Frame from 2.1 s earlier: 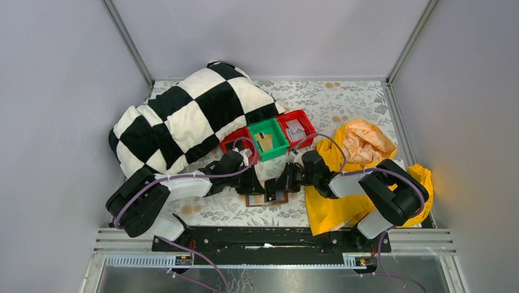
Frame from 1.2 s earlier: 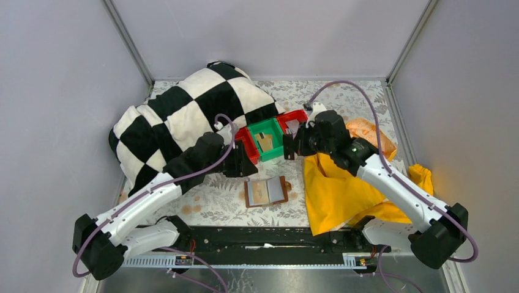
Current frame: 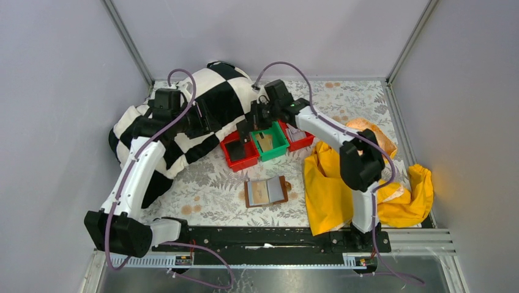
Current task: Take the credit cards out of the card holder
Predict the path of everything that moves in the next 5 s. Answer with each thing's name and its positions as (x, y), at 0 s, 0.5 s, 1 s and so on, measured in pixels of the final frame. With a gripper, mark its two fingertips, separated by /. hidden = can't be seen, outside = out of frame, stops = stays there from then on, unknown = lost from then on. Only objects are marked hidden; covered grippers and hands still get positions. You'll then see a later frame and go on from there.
black credit card: (242, 131) (236, 145) (236, 150) hidden hidden (236, 149) stops
robot's left gripper: (211, 131)/(221, 127) (211, 130)/(221, 127) (213, 140)/(224, 136) (240, 174)/(253, 174) (251, 197)/(257, 197) (253, 193)/(258, 192) (254, 192)/(259, 191) (256, 191)/(260, 190) (255, 189)/(259, 188) (259, 190)/(263, 190) (258, 189)/(263, 189)
robot's right gripper: (244, 130)/(244, 130) (235, 140)/(235, 140) (233, 143)/(243, 142) (266, 159)/(277, 158) (269, 189)/(273, 189) (267, 191)/(271, 191) (266, 192)/(269, 192) (268, 191)/(270, 191) (270, 190)/(270, 190) (271, 190)/(272, 190) (274, 186)/(275, 186)

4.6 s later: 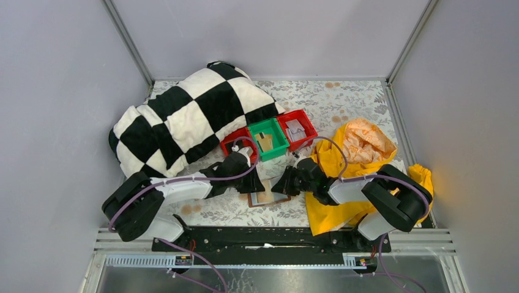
robot's left gripper: (260, 190)/(265, 189) (256, 187)/(261, 186) (258, 189)/(263, 188) (261, 188)/(265, 188) (261, 188)/(266, 187) (234, 175)/(240, 172) (232, 179)/(238, 177) stops
robot's right gripper: (272, 189)/(273, 189) (273, 185)/(274, 185) (271, 186)/(273, 186) (271, 186)/(273, 187) (274, 183)/(277, 184) (259, 188)/(273, 184) (258, 197)/(273, 190) (260, 196)/(276, 188) (261, 195)/(274, 188) (260, 193)/(268, 190) (264, 191)/(266, 191)

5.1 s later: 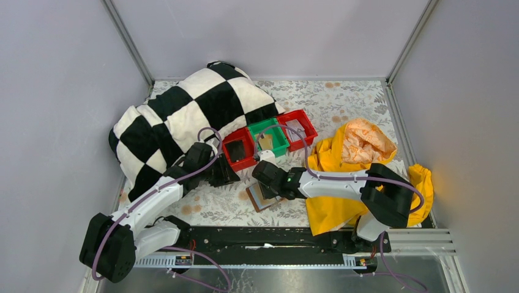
brown card holder: (269, 193) (269, 193) (270, 193) (269, 193) (267, 194) (264, 196) (261, 198) stops
robot's left gripper: (234, 181)/(240, 179) (237, 181)/(242, 179) (248, 187)/(254, 184) (253, 190)/(259, 187) (252, 190)/(258, 188) (248, 194)/(253, 193) (247, 199)/(252, 197) (248, 198)/(253, 196) (255, 194)/(260, 193) (261, 192)/(266, 190) (264, 193)/(268, 191)
robot's right gripper: (262, 192)/(267, 189) (262, 190)/(265, 189) (276, 186)/(278, 185) (287, 181)/(289, 181) (278, 181)/(279, 181) (277, 191)/(280, 190) (275, 191)/(278, 191) (273, 191)/(275, 192) (271, 193)/(273, 193) (274, 195)/(277, 196) (277, 191)/(284, 192)

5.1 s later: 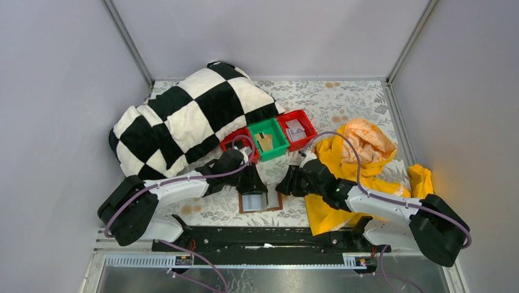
robot's left gripper: (263, 192)/(268, 191) (263, 192)/(267, 191) (262, 193)/(267, 191) (254, 195)/(260, 193) (255, 184)/(265, 182) (263, 192)/(270, 190) (264, 195)/(271, 192) (263, 196)/(270, 194) stops
robot's right gripper: (276, 188)/(284, 188) (268, 191)/(276, 191) (266, 195)/(273, 195) (270, 195)/(277, 195) (275, 188)/(280, 187) (271, 190)/(275, 190) (273, 192)/(278, 192) (274, 193)/(278, 193) (271, 193)/(275, 193) stops

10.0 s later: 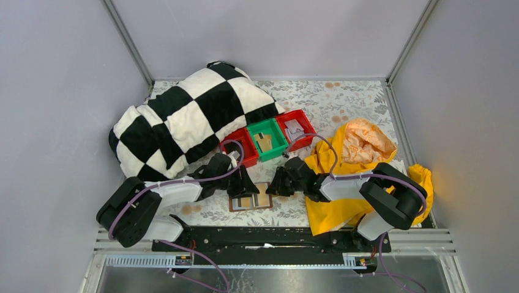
brown card holder: (251, 197) (251, 197) (251, 197) (251, 198) (251, 201) (252, 203) (253, 207) stops
robot's left gripper: (252, 195)/(259, 192) (253, 194)/(257, 192) (255, 193)/(255, 193) (251, 195)/(251, 195) (248, 198)/(248, 198) (249, 199)/(249, 199) (255, 205)/(255, 205) (248, 204)/(251, 203) (247, 207)/(252, 205) (250, 212)/(255, 209) (251, 211)/(254, 209)
robot's right gripper: (267, 192)/(269, 192) (267, 192)/(269, 192) (267, 192)/(268, 192) (266, 192)/(268, 192) (267, 192)/(269, 192) (269, 193)/(271, 193) (270, 196)/(273, 195) (273, 196)/(276, 196) (264, 204)/(267, 204) stops

